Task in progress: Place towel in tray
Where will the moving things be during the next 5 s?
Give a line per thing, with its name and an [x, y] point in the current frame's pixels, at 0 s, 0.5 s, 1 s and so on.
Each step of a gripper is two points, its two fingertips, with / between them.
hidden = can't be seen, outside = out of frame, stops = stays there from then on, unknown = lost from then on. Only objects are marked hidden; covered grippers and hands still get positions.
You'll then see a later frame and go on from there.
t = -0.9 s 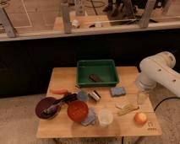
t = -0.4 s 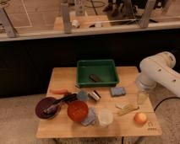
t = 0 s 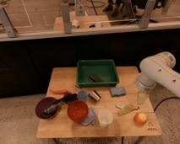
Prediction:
robot's right gripper: [139, 104]/[134, 84] [139, 104]/[134, 84] [139, 104]/[134, 84] [133, 105]/[126, 85] [114, 108]/[108, 88] [112, 108]/[106, 88] [105, 109]/[104, 90] [99, 111]/[99, 92] [96, 115]/[96, 96] [93, 118]/[93, 99] [92, 122]/[91, 103]

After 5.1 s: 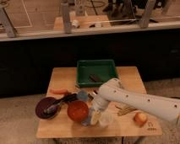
blue towel: [89, 117] [89, 118] [89, 119] [89, 120] [91, 120] [98, 108] [103, 93] [103, 89] [103, 87] [103, 77] [105, 69]
translucent plastic cup: [106, 119] [107, 119] [108, 119] [109, 119] [109, 119] stops
robot's right gripper: [92, 123]/[91, 104] [93, 126]/[91, 106] [92, 126]/[90, 108] [90, 123]/[89, 113] [91, 117]/[91, 116] [100, 107]/[100, 106] [106, 91]/[106, 89] [106, 88]/[106, 87] [105, 87]/[105, 86] [107, 76]/[107, 75] [107, 69]/[108, 63]

